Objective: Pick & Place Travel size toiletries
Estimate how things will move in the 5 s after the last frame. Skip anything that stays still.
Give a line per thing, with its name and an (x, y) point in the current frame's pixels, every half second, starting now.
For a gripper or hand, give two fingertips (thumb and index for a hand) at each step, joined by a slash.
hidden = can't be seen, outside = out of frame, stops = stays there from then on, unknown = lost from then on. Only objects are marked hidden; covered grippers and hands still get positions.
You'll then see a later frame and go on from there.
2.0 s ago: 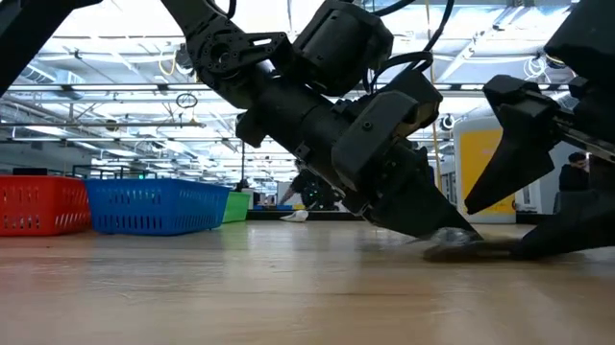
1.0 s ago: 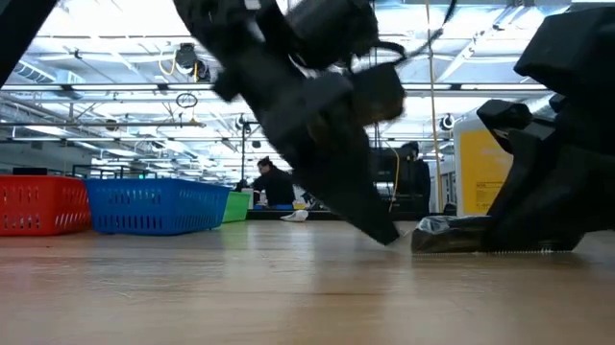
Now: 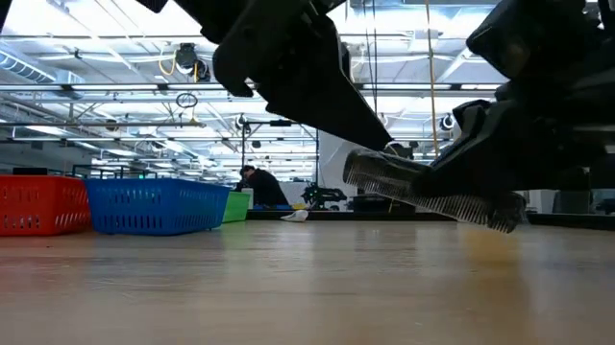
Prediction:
black comb in plastic wrapper: (434, 190) (432, 190) (389, 175) (195, 103) (161, 169) hidden hidden hidden hidden hidden hidden
black comb in plastic wrapper: hidden hidden hidden hidden hidden hidden hidden (571, 239) (452, 262) (443, 262) (433, 262)
robot's left gripper: (386, 134)/(387, 142) (376, 159)/(377, 163) (346, 173)/(346, 173) (174, 95)/(175, 96) (130, 155)/(131, 155) (135, 174)/(146, 178) (234, 118)/(247, 111) (311, 48)/(313, 29) (371, 76)/(367, 56) (367, 156)/(365, 154) (412, 261)/(412, 262)
robot's right gripper: (421, 187)/(421, 187) (419, 184)/(418, 183) (413, 154)/(408, 153) (428, 76)/(413, 90) (434, 77)/(418, 91) (434, 79)/(418, 91) (562, 116)/(550, 128) outside (472, 107)/(472, 107) (507, 178)/(505, 178) (519, 253)/(462, 221)

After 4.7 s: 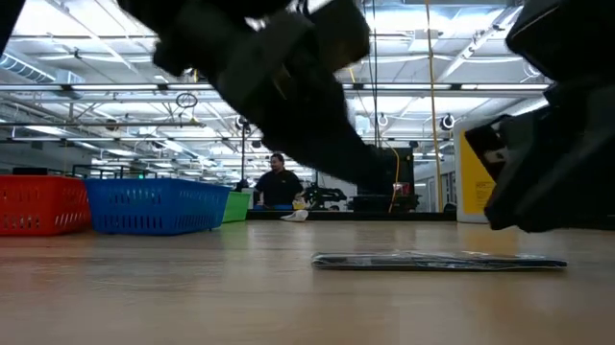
black comb in plastic wrapper: (439, 262) (429, 262) (421, 260) (421, 252) (416, 236) (397, 219) (381, 204) (379, 196) (360, 197) (266, 187) (172, 177)
robot's left gripper: (388, 184)/(388, 184) (405, 291)/(405, 292) (392, 304)/(391, 304) (393, 302)/(393, 303) (412, 284)/(412, 285) (344, 184)/(344, 184) (377, 127)/(370, 134) (352, 192)/(344, 207) (327, 212)/(326, 214) (184, 109)/(184, 109) (137, 162)/(138, 163)
robot's right gripper: (509, 216)/(488, 214) (493, 265)/(446, 220) (462, 248)/(432, 214) (438, 215)/(418, 191) (435, 242)/(415, 225) (434, 225)/(433, 224) (389, 210)/(388, 209) (384, 201)/(383, 200) (404, 188)/(398, 181) (437, 90)/(433, 98) (443, 91)/(437, 104)

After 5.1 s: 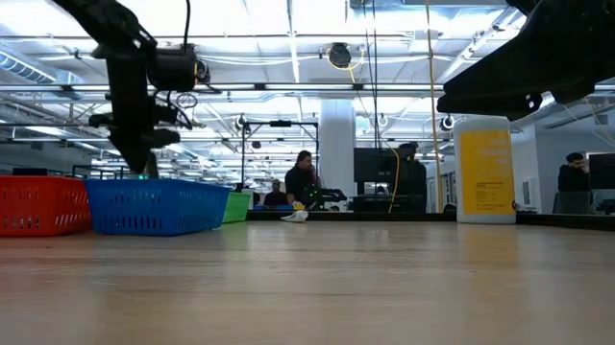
robot's left gripper: (138, 171)/(140, 172) (157, 153)/(174, 156) (211, 100)/(216, 104) (170, 136)/(175, 143) (159, 169)/(165, 174) (156, 174)/(156, 175) (150, 142)/(150, 142) (145, 167)/(149, 170) (247, 123)/(260, 117) (307, 187)/(314, 191) (296, 209)/(313, 212)
robot's right gripper: (443, 91)/(437, 104) (442, 93)/(436, 105) (447, 105)/(440, 114) (445, 101)/(439, 112) (445, 100)/(438, 111) (445, 100)/(438, 111) (446, 102)/(439, 112) (446, 102)/(439, 112) (445, 112)/(439, 120) (437, 115)/(433, 123) (439, 116)/(434, 124)

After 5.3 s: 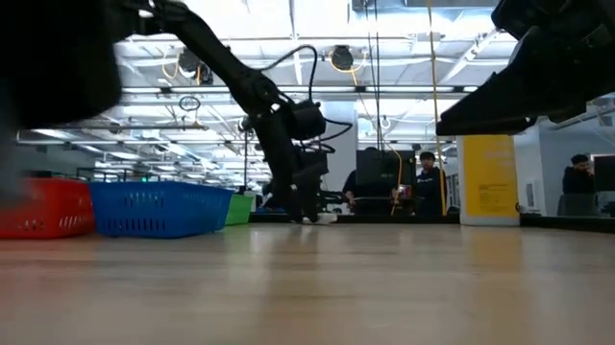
hand on the left: outside outside (154, 149)/(192, 58) (94, 276)/(146, 183) outside outside outside (72, 48)/(144, 14) outside outside outside
robot's left gripper: (299, 220)/(312, 219) (303, 196)/(312, 203) (312, 193)/(311, 195) (303, 212)/(301, 214) (284, 219)/(283, 220) (306, 202)/(309, 203) (321, 204)/(320, 205) (314, 191)/(314, 191) (324, 192)/(324, 193) (326, 178)/(326, 178) (271, 107)/(271, 107)
robot's right gripper: (440, 115)/(435, 124) (441, 115)/(435, 124) (440, 113)/(435, 122) (440, 112)/(434, 122) (445, 113)/(437, 123) (445, 114)/(437, 124) (445, 114)/(437, 125) (448, 115)/(439, 125) (447, 113)/(438, 124) (417, 122)/(418, 129) (354, 154)/(367, 155)

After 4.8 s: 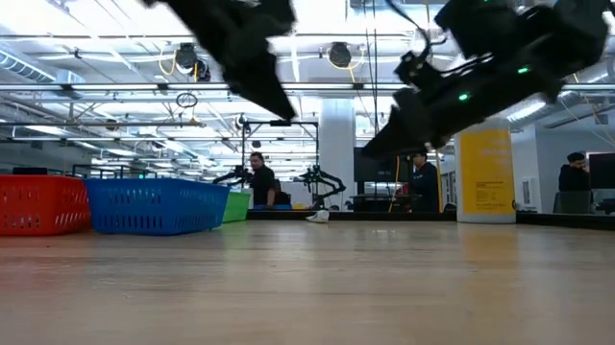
small white toothpaste tube: (318, 217) (318, 217) (317, 217) (309, 215) (263, 218) (247, 219) (246, 219) (252, 214) hidden hidden hidden
robot's left gripper: (299, 121)/(299, 121) (246, 108)/(246, 107) (243, 108)/(243, 108) (262, 107)/(262, 109) (344, 132)/(344, 162) (302, 128)/(307, 137) (257, 196)/(258, 199) (252, 223)/(250, 226) (261, 146)/(262, 147) (226, 184)/(229, 184) (230, 146)/(240, 142)
robot's right gripper: (367, 151)/(376, 151) (317, 183)/(335, 181) (328, 212)/(339, 210) (337, 213)/(339, 212) (386, 172)/(386, 172) (392, 162)/(392, 163) (395, 158)/(395, 159) (395, 159)/(395, 159) (395, 159)/(395, 160) (395, 160)/(395, 160) (423, 136)/(423, 137)

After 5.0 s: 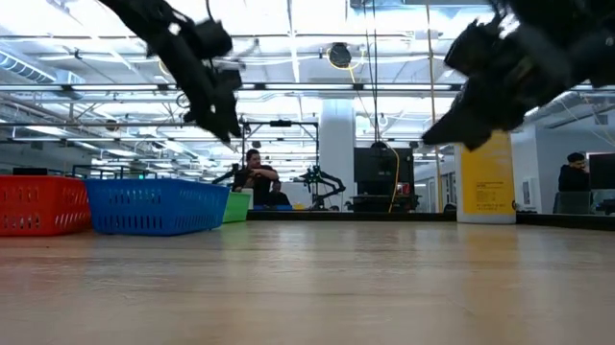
robot's left gripper: (230, 146)/(240, 142) (253, 93)/(257, 83) (224, 58)/(222, 48) (166, 41)/(162, 30) (161, 37)/(156, 24) (149, 46)/(140, 36) (153, 84)/(144, 77) stops
robot's right gripper: (423, 136)/(423, 137) (493, 86)/(493, 86) (501, 88)/(501, 88) (499, 92)/(499, 92) (499, 92)/(499, 92) (499, 92)/(499, 92) (499, 92)/(499, 92) (499, 92)/(499, 93) (487, 101)/(486, 101) (479, 96)/(479, 96) (479, 95)/(478, 96)

